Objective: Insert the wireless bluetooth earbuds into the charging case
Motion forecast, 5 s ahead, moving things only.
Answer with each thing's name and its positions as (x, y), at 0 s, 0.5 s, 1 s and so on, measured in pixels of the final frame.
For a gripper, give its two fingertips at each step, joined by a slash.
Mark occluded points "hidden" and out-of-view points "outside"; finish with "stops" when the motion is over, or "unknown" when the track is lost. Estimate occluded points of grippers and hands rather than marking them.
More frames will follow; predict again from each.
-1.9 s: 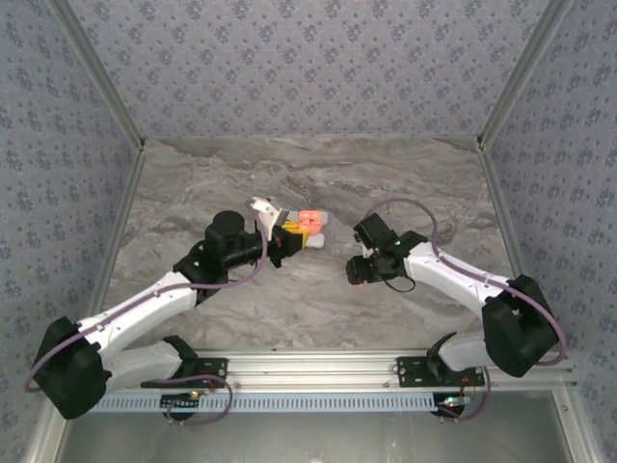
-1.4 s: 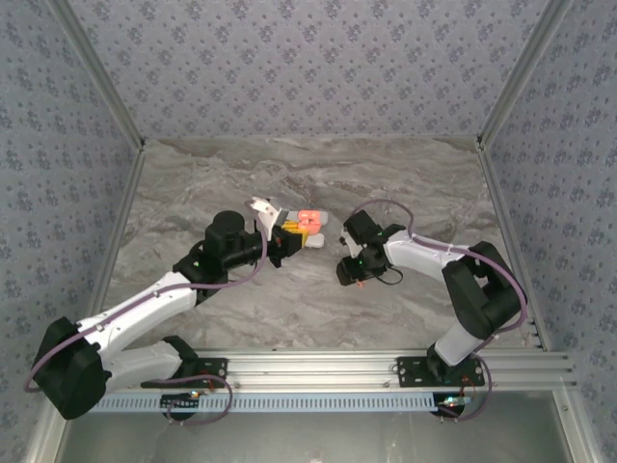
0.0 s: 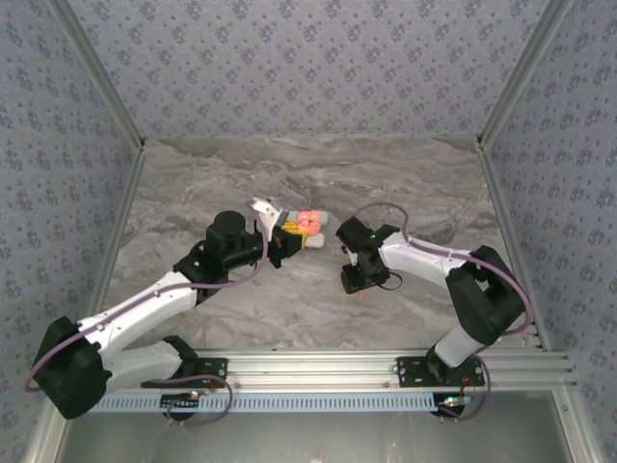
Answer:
pink charging case: (308, 223) (308, 223) (310, 222) (319, 219) (325, 218) (326, 218) (327, 217) (329, 212) (331, 207) (336, 194) (341, 183)
pink earbud: (361, 292) (361, 293) (361, 292) hidden hidden hidden (332, 221) (335, 215) (337, 209) (342, 195) (347, 185)
robot's left gripper: (303, 230)/(306, 233) (303, 230)/(306, 233) (303, 231)/(306, 233) (313, 225)/(316, 228) (320, 224)/(323, 227) (321, 224)/(323, 227) (321, 225)/(324, 228) (321, 225)/(324, 228) (323, 219)/(325, 222) (330, 193)/(332, 198) (334, 190)/(336, 195)
robot's right gripper: (352, 288)/(367, 283) (356, 290)/(366, 286) (358, 282)/(365, 279) (356, 215)/(365, 213) (337, 200)/(345, 197) (334, 210)/(342, 207) (332, 215)/(341, 211) (330, 216)/(345, 212) (347, 196)/(369, 193) (357, 173)/(372, 167) (357, 166)/(366, 162)

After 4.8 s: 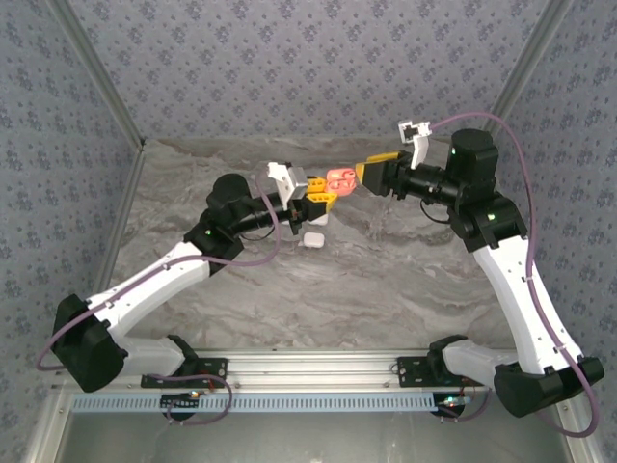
pink charging case: (340, 182) (341, 184) (342, 185) (344, 186) (343, 185) (342, 184) (340, 185) (335, 187) (305, 210) (288, 232) (289, 239)
robot's left gripper: (333, 189)/(335, 194) (334, 190)/(336, 196) (335, 191)/(337, 197) (336, 192)/(338, 197) (336, 191)/(338, 196) (337, 190)/(339, 195) (337, 190)/(339, 195) (337, 191)/(339, 196) (293, 210)/(296, 211) (284, 239)/(288, 238) (278, 243)/(290, 238)
robot's right gripper: (357, 167)/(369, 162) (351, 170)/(359, 168) (351, 174)/(358, 172) (353, 177)/(360, 175) (355, 181)/(362, 178) (349, 177)/(365, 171) (337, 182)/(351, 173) (347, 185)/(365, 175) (375, 181)/(410, 179) (378, 182)/(412, 181) (380, 184)/(415, 184)

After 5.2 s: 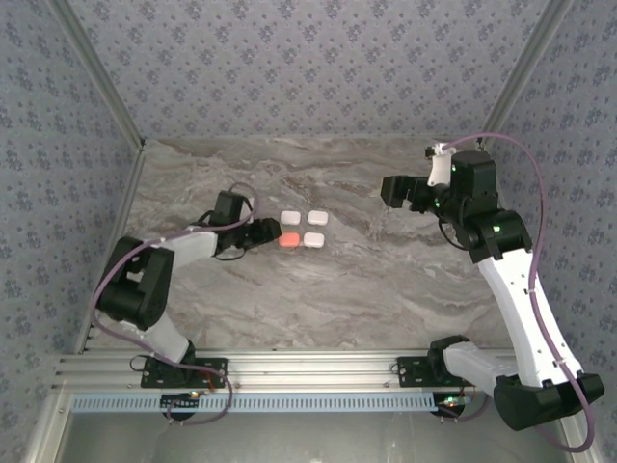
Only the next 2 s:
robot's left gripper: (265, 238)/(279, 232) (199, 216)/(226, 209) (179, 225)/(210, 222) (178, 223)/(210, 222) (175, 222)/(207, 219)
robot's right gripper: (387, 183)/(422, 183) (423, 230)/(457, 239) (417, 228)/(450, 232) (409, 220)/(441, 221) (408, 221)/(440, 221)

